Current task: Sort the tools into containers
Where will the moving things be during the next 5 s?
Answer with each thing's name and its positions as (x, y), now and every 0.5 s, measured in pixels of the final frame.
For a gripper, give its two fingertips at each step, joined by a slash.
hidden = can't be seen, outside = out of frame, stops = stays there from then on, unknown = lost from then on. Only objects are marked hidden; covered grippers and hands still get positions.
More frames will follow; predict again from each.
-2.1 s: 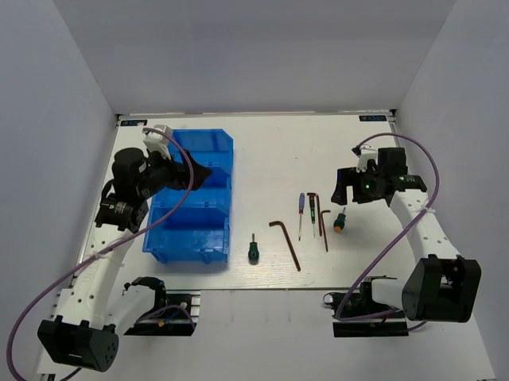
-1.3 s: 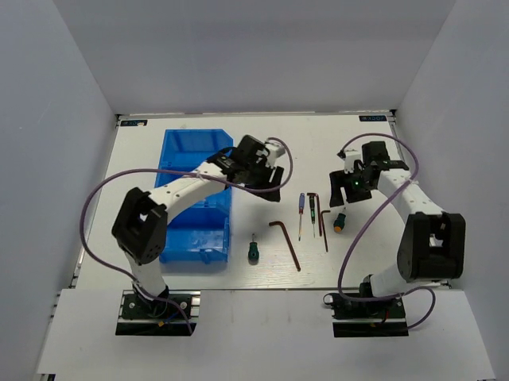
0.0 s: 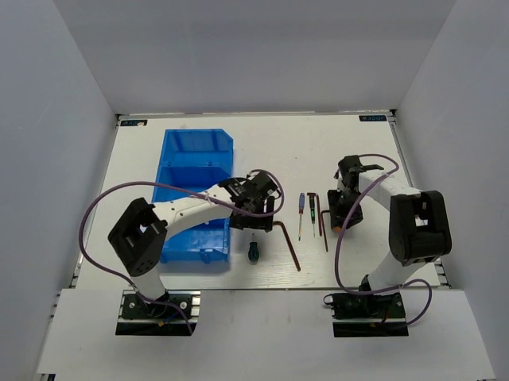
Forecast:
stubby green screwdriver with orange cap: (340, 221) (333, 188) (254, 142) (220, 133) hidden hidden (189, 158) (189, 158) (188, 158) (183, 157) hidden
stubby dark green screwdriver: (253, 249) (253, 249) (253, 249) (253, 249) (253, 249) (253, 249) (253, 249) hidden hidden (200, 153) hidden
robot's left gripper: (244, 228)/(266, 230) (252, 220)/(270, 224) (218, 184)/(236, 184) (201, 187)/(223, 184) (232, 207)/(245, 208) (243, 235)/(261, 238) (247, 253)/(263, 256) (268, 196)/(279, 198) (201, 149)/(211, 147) (198, 145)/(209, 143) (214, 176)/(230, 177)
robot's right gripper: (333, 227)/(346, 227) (324, 198)/(333, 196) (253, 149)/(257, 146) (207, 149)/(210, 144) (212, 148)/(218, 139) (286, 142)/(302, 137) (319, 187)/(332, 186) (317, 203)/(333, 198) (324, 208)/(324, 208) (319, 206)/(324, 204) (321, 204)/(325, 202)

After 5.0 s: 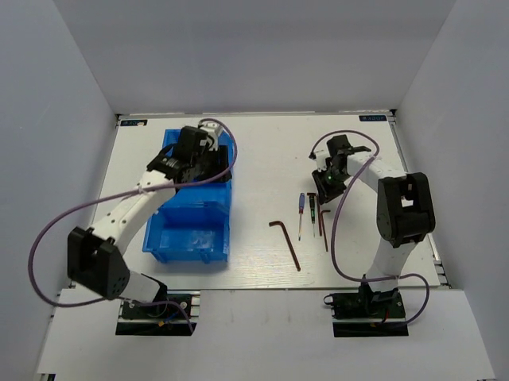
medium brown hex key: (317, 212) (311, 213) (309, 214) (309, 214) (307, 214) (306, 214) (260, 165) hidden hidden (197, 194) (197, 194)
blue-handled screwdriver: (301, 214) (301, 214) (301, 214) (301, 214) (295, 217) (288, 223) stops
thin black and green screwdriver: (313, 214) (307, 216) (306, 216) (306, 216) (300, 218) stops
robot's left gripper: (215, 174)/(230, 175) (213, 184)/(229, 185) (214, 189)/(231, 190) (216, 191)/(233, 192) (218, 197)/(234, 198) (221, 202)/(237, 203) (215, 180)/(230, 183) (209, 180)/(224, 183) (216, 191)/(221, 192) (261, 228)/(262, 228) (280, 241)/(295, 241)
robot's right gripper: (321, 203)/(325, 202) (313, 206)/(319, 204) (309, 207)/(316, 205) (307, 210)/(313, 207) (301, 213)/(308, 208) (304, 211)/(304, 211) (261, 158)/(261, 158) (204, 183)/(204, 183) (194, 180)/(198, 169) (293, 156)/(307, 149) (334, 214)/(345, 213)

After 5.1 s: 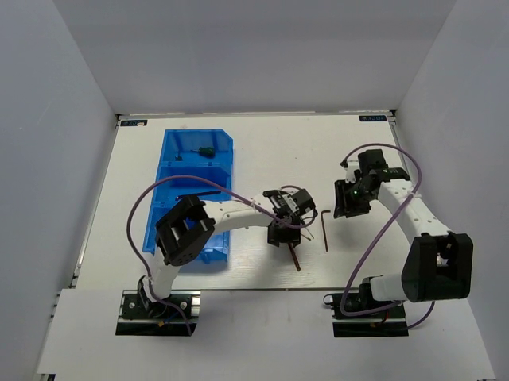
large brown hex key: (288, 244) (288, 244) (283, 241) (264, 216) (213, 186) (201, 178) (199, 191) stops
small brown hex key: (324, 229) (324, 229) (324, 229) (324, 229) (324, 229) (324, 229) (324, 229) (325, 228) (313, 213) (282, 179) hidden
thin black and green screwdriver: (301, 217) (302, 217) (306, 216) (310, 214) stops
robot's left gripper: (279, 245)/(293, 245) (285, 243)/(294, 243) (286, 244)/(286, 244) (273, 207)/(273, 207) (204, 183)/(204, 183) (197, 175)/(197, 175) (192, 184)/(200, 168) (178, 177)/(192, 163) (185, 186)/(201, 175) (192, 178)/(207, 171) (189, 176)/(204, 170)
robot's right gripper: (335, 216)/(346, 215) (335, 220)/(346, 220) (330, 224)/(344, 224) (327, 227)/(337, 227) (323, 227)/(332, 226) (324, 228)/(334, 226) (319, 220)/(328, 218) (324, 219)/(324, 219) (312, 201)/(312, 201) (251, 163)/(251, 163) (196, 166)/(196, 166)

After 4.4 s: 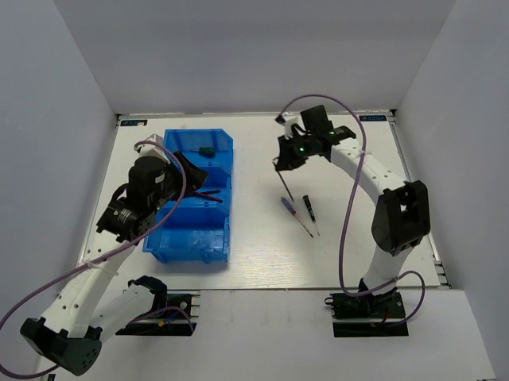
thin black and green screwdriver: (311, 214) (311, 214) (311, 214) (311, 214) (311, 213) (312, 212) (285, 196) (219, 210) (187, 233) (191, 230) hidden
robot's left gripper: (190, 181)/(206, 173) (189, 176)/(204, 170) (208, 176)/(213, 174) (244, 190)/(245, 190) (256, 206)/(275, 202) (261, 209)/(280, 205) (274, 180)/(288, 182) (264, 167)/(276, 176) (255, 173)/(263, 179) (280, 186)/(281, 186) (293, 200)/(307, 195)
robot's right gripper: (276, 169)/(276, 169) (202, 158)/(202, 158) (201, 170)/(204, 165) (300, 181)/(308, 177) (312, 215)/(321, 210) (311, 209)/(311, 209) (276, 189)/(277, 189) (211, 202)/(211, 201) (195, 207)/(196, 203) (270, 156)/(275, 154) (333, 187)/(344, 186)

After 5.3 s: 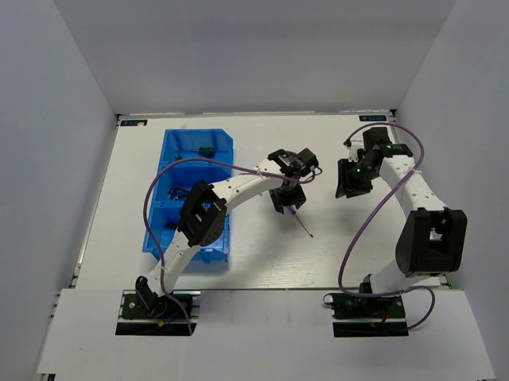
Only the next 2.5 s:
blue-handled screwdriver: (295, 216) (297, 216) (273, 200) (239, 194) (203, 216) (195, 234)
robot's left gripper: (283, 212)/(295, 208) (283, 212)/(296, 208) (285, 210)/(285, 210) (210, 182)/(211, 181) (183, 212)/(184, 211) (176, 223)/(187, 203)
robot's right gripper: (337, 196)/(346, 196) (336, 203)/(345, 203) (337, 202)/(346, 203) (334, 207)/(342, 208) (333, 207)/(341, 208) (325, 207)/(342, 209)

